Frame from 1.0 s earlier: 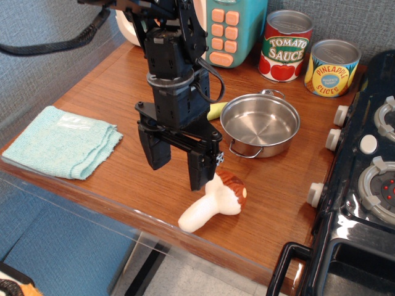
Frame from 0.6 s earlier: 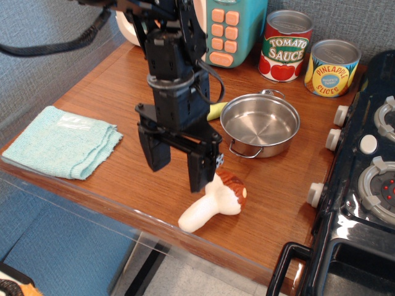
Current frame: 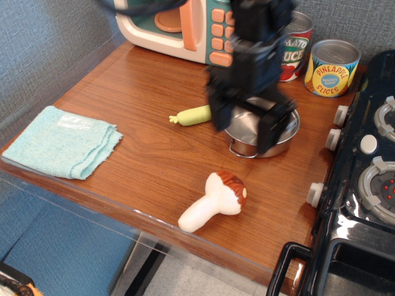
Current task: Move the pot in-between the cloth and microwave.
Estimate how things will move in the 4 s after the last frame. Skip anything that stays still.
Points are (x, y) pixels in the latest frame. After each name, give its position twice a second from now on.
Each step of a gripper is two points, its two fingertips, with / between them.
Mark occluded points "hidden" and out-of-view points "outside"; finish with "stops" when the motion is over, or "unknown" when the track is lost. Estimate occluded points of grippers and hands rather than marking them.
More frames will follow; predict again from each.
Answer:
small steel pot: (260, 125) (260, 125) (260, 125) (261, 122) (263, 118) (218, 71) (131, 60) (129, 76) (123, 84)
spoon with yellow-green handle: (211, 112) (211, 112) (211, 112) (215, 110) (220, 108) stops
black robot gripper: (222, 128)/(264, 151) (253, 117)/(296, 137) (268, 130)/(311, 147) (280, 135)/(304, 147) (290, 130)/(299, 138) (248, 78)/(257, 85) (157, 68)/(165, 74) (153, 83)/(161, 89) (147, 95)/(154, 101)

